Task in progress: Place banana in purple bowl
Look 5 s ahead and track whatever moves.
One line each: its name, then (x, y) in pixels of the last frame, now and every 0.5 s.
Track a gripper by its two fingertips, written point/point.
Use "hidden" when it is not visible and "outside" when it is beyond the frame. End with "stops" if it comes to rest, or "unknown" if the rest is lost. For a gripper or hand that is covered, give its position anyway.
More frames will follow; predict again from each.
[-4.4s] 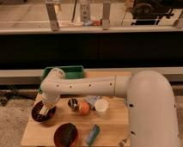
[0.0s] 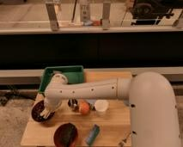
robot's right gripper: (54, 113)/(45, 109) (54, 112)/(46, 110) (55, 112)/(46, 109) (59, 114)/(39, 107) stops

